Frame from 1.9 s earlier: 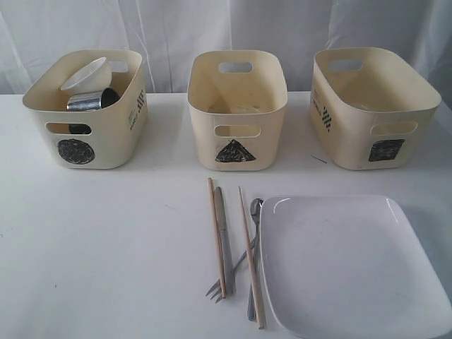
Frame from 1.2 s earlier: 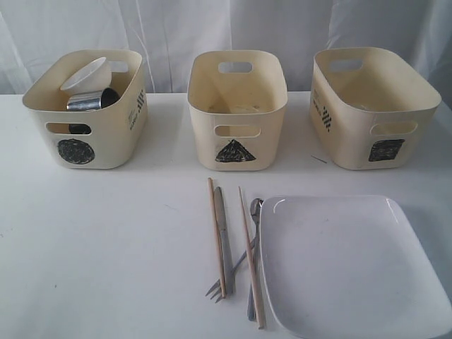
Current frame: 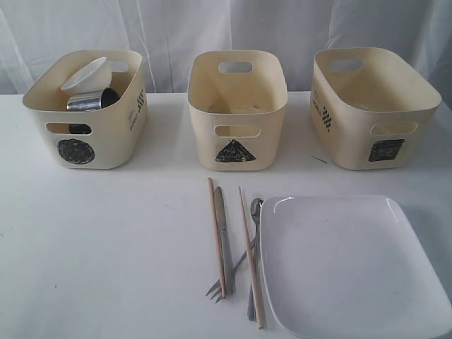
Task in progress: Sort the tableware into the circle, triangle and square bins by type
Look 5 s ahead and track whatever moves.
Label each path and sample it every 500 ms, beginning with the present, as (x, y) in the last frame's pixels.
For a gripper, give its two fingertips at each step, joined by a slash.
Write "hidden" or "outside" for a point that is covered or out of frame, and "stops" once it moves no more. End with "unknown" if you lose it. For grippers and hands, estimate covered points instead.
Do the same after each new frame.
robot's right gripper: outside outside (431, 162)/outside (337, 185)/(368, 182) (225, 236)/(250, 219) (214, 206)/(235, 196) (205, 241)/(227, 232) (198, 247)/(220, 238) (196, 248)/(217, 239) (197, 254)/(217, 245) (194, 251)/(215, 242)

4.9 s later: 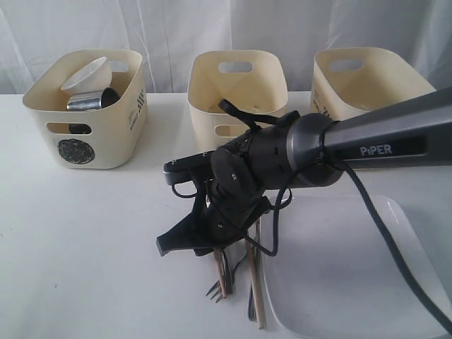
wooden chopstick: (215, 238) (210, 240) (205, 239) (174, 193) (151, 108) (218, 48) (246, 52) (239, 89) (232, 126) stops
robot's right gripper: (195, 251)/(215, 242) (196, 256)/(217, 247) (205, 253)/(211, 250) (173, 201)/(178, 199) (159, 126)/(165, 125) (221, 58)/(225, 57) (244, 63)/(249, 62) (235, 61)/(239, 60) (229, 81)/(247, 77) (235, 115)/(256, 112) (243, 207)/(263, 204)

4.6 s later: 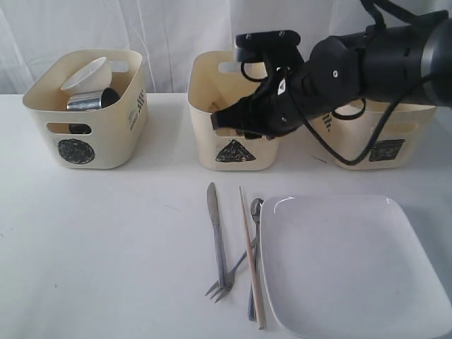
wooden chopstick: (251, 258) (251, 258) (251, 258) (251, 258) (251, 258) (251, 258) (252, 259) (253, 259) (255, 209) (256, 127) (257, 44)
robot's right gripper: (238, 133)/(258, 130) (243, 216)/(263, 213) (238, 216)/(258, 215) (238, 225)/(258, 224) (230, 217)/(249, 215) (232, 229)/(251, 227) (233, 235)/(252, 233) (235, 237)/(251, 236) (233, 209)/(238, 208) (215, 101)/(221, 100) (246, 3)/(252, 3)

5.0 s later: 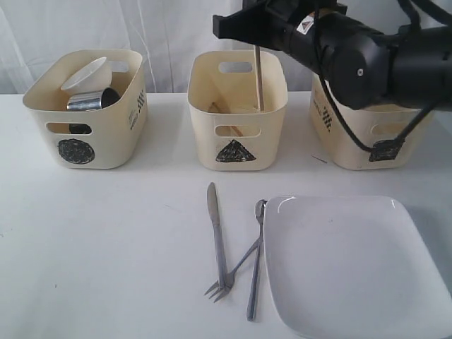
wooden chopstick: (257, 44) (250, 55) (238, 74) (225, 95) stops
metal table knife: (218, 235) (218, 235) (218, 235) (218, 235) (218, 235) (218, 235) (218, 235) (218, 235) (213, 235) (208, 237) (205, 238)
robot's right gripper: (246, 3)/(252, 3) (240, 10)/(245, 10) (230, 32)/(244, 29) (219, 94)/(243, 91) (206, 236)/(232, 231) (212, 244)/(237, 240) (206, 249)/(232, 244) (201, 251)/(227, 247) (208, 255)/(221, 252) (208, 248)/(213, 247) (207, 227)/(209, 227)

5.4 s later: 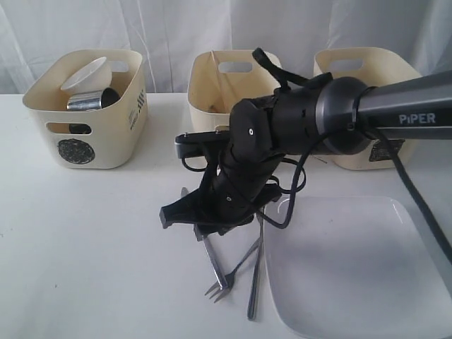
wooden chopstick: (222, 97) (222, 97) (222, 97) (222, 97) (222, 97) (222, 97) (222, 97) (222, 97) (222, 97) (225, 109) (230, 125)
metal table knife: (205, 238) (205, 238) (205, 238) (199, 233) (170, 208) (162, 148) (201, 88) (235, 38) (234, 62) (230, 97) (225, 131)
robot's right gripper: (195, 236)/(217, 231) (202, 260)/(223, 249) (201, 264)/(221, 252) (200, 268)/(217, 257) (193, 262)/(201, 258) (174, 167)/(183, 164) (226, 95)/(234, 94) (239, 70)/(246, 69) (241, 94)/(247, 92) (238, 111)/(254, 106) (240, 145)/(259, 137)

